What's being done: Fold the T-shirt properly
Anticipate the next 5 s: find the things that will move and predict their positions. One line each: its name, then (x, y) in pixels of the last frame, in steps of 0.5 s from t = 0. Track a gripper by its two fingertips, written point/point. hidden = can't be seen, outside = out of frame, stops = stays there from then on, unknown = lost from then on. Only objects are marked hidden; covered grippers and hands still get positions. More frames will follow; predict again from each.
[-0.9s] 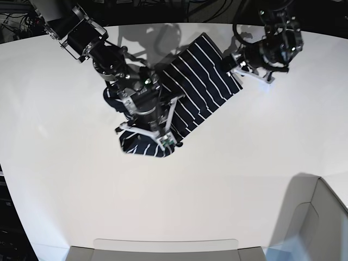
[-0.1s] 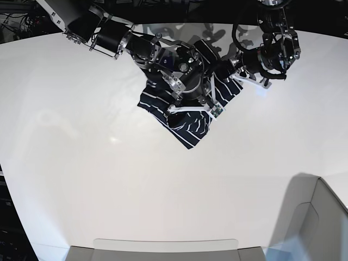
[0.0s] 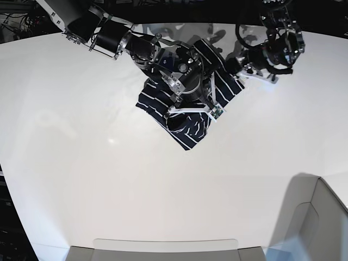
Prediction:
navy T-shirt with white stripes: (190, 95) (201, 89) (203, 88) (207, 87) (207, 87) (209, 87) (217, 84) (234, 101) (254, 122) (261, 130) (261, 128)
left gripper: (181, 119)/(185, 120) (219, 114)/(222, 111) (232, 98)/(235, 95) (247, 77)/(250, 73) (192, 110)/(196, 106) (152, 132)/(157, 127) (170, 106)/(173, 101) (151, 104)/(154, 100) (122, 107)/(126, 105) (102, 100)/(105, 98) (98, 92)/(102, 91)
right gripper: (227, 65)/(229, 70) (260, 68)/(264, 72) (262, 64)/(265, 69) (262, 64)/(265, 69) (230, 71)/(233, 75) (206, 73)/(208, 78) (214, 58)/(216, 63) (238, 79)/(241, 82) (265, 109)/(270, 109) (273, 118)/(278, 117) (294, 114)/(298, 113)

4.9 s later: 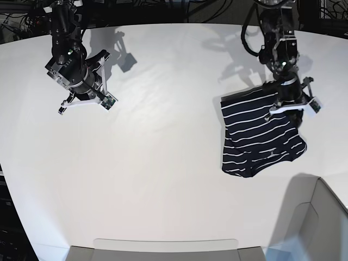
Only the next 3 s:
left gripper: (95, 96)/(98, 94) (113, 79)/(116, 77) (134, 53)/(138, 50) (121, 28)/(125, 26) (111, 28)/(115, 26) (100, 28)/(104, 26) (90, 27)/(94, 26)
right gripper: (295, 125)/(299, 123) (290, 72)/(294, 71) (288, 28)/(291, 28) outside outside outside (253, 21)/(257, 21)

